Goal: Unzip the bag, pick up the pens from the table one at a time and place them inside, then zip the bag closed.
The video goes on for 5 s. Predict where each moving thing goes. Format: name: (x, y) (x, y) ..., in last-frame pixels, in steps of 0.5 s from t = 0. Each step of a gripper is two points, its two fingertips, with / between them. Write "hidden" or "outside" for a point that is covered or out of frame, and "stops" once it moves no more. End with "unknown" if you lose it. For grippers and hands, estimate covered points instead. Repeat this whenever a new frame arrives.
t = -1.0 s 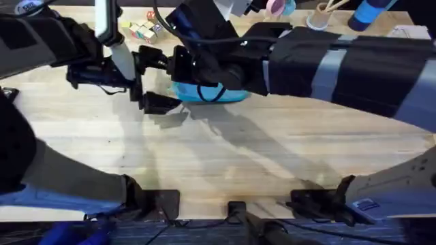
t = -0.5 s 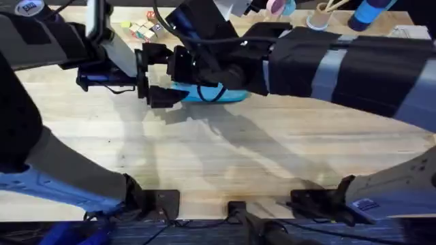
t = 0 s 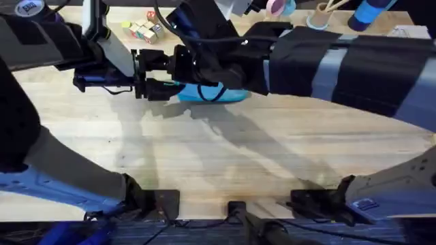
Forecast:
robot's left gripper: (182, 69)/(185, 83) (183, 76)/(183, 77) (186, 73)/(186, 73) (183, 80)/(183, 80) (183, 80)/(183, 80) (183, 80)/(183, 80) (183, 80)/(183, 80) (183, 80)/(183, 80) (183, 80)/(183, 80) (182, 82)/(182, 82) (181, 84)/(181, 84)
robot's right gripper: (179, 70)/(179, 70) (179, 69)/(179, 69) (197, 59)/(198, 60) (257, 44)/(258, 44) (273, 18)/(273, 18) (218, 43)/(258, 42) (197, 67)/(237, 61) (193, 72)/(232, 67) (188, 84)/(225, 81) (178, 88)/(212, 86) (175, 89)/(207, 87)

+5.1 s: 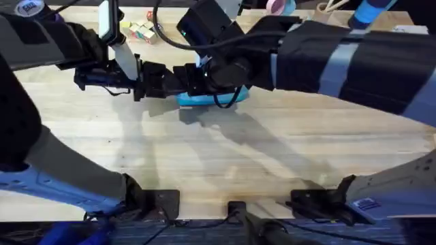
robot's left gripper: (181, 84)/(181, 84) (181, 84)/(181, 84) (181, 84)/(181, 84) (181, 84)/(181, 84) (183, 83)/(183, 84) (184, 82)/(184, 82) (185, 83)/(185, 83) (186, 83)/(186, 83) (182, 85)/(182, 85) (182, 85)/(182, 85) (178, 72)/(183, 97)
robot's right gripper: (176, 90)/(207, 88) (184, 82)/(202, 81) (193, 81)/(193, 81) (197, 82)/(197, 82) (225, 76)/(225, 76) (238, 72)/(238, 72) (258, 67)/(258, 67) (264, 74)/(264, 74) (289, 65)/(289, 65) (281, 37)/(321, 38) (282, 41)/(322, 41)

